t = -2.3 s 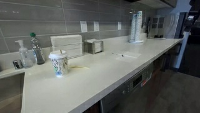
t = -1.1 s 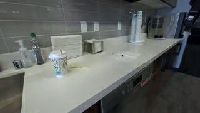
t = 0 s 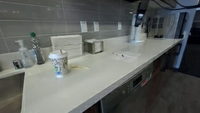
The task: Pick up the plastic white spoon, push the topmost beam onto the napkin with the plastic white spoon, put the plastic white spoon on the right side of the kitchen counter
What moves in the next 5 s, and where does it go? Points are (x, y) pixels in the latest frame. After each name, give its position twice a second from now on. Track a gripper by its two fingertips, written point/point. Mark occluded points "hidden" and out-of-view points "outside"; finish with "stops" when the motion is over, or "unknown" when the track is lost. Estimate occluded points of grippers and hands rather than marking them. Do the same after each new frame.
gripper: (136, 27)/(138, 25) (112, 37)/(112, 38) (111, 37)/(111, 38) (100, 44)/(98, 47) (93, 52)/(89, 56) (87, 54)/(84, 58) (86, 56)/(82, 60) (83, 59)/(79, 65) (82, 61)/(78, 67) (82, 65)/(79, 69) (80, 67)/(79, 68)

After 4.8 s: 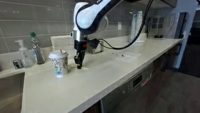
white plastic spoon: (77, 67) (82, 64) (98, 52) (117, 43) (120, 41) (122, 40) (124, 39) (123, 41) (120, 43) (119, 44) (118, 47)
gripper: (80, 67)/(79, 68) (83, 65)/(82, 66) (99, 52)/(99, 53) (123, 40)/(123, 41) (123, 40)/(123, 41) (127, 36)/(128, 37) (130, 36)/(131, 37) (123, 39)/(124, 40) (121, 42)/(122, 43) (121, 43)/(121, 44) (119, 46)/(119, 47)

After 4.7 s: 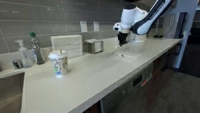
white plastic spoon: (119, 46) (117, 48) (116, 49) (115, 50) (115, 50) (115, 51) (116, 51) (116, 51) (116, 50) (117, 48) (116, 49)
gripper: (120, 45)/(120, 46) (118, 46)/(118, 47) (116, 48)/(117, 49) (116, 48)/(117, 49) (116, 49)/(117, 50) (116, 49)/(117, 50) (116, 49)/(117, 50) (116, 50)/(117, 51) (117, 50)/(118, 50) (118, 47)/(118, 48) (117, 47)/(118, 48)

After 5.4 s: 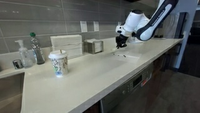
white plastic spoon: (116, 49) (116, 51) (116, 51) (116, 52) (116, 52) (117, 53) (118, 53) (120, 53) (121, 53) (118, 49) (120, 44)
white paper napkin: (128, 57) (128, 57) (128, 57) (128, 57) (128, 58) (129, 58) (130, 58) (131, 58) stops
dark bean: (114, 54) (114, 54) (114, 55) (113, 55) (114, 55) (115, 56) (117, 56) (119, 57) (121, 57) stops
dark bean: (118, 56) (118, 56) (118, 56) (118, 56) (119, 56) (119, 56) (120, 57) (122, 57) (124, 57) stops
cluster of dark beans: (124, 56) (124, 56) (124, 56) (125, 56) (126, 57) (126, 57) (127, 57) (129, 57) (131, 57) stops
gripper: (117, 48)/(118, 48) (117, 50)/(118, 50) (117, 50)/(118, 51) (116, 50)/(117, 51) (116, 51)/(117, 52) (117, 52)/(118, 52) (118, 52)/(119, 53) (120, 53)/(121, 53) (121, 53)/(122, 54) (118, 49)/(119, 49) (121, 44)/(122, 45)

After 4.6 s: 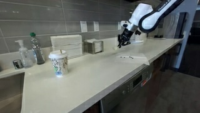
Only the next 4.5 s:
white plastic spoon: (118, 48) (122, 44) (130, 44) (134, 46) (137, 48) (137, 49) stops
gripper: (118, 47)/(119, 48) (123, 44)/(123, 45) (131, 45)/(131, 45) (139, 47)/(139, 48) (138, 48)/(138, 48) (139, 49)/(139, 50) (139, 49)/(138, 51) (138, 44)/(138, 47) (141, 36)/(143, 40) (145, 31)/(146, 36)

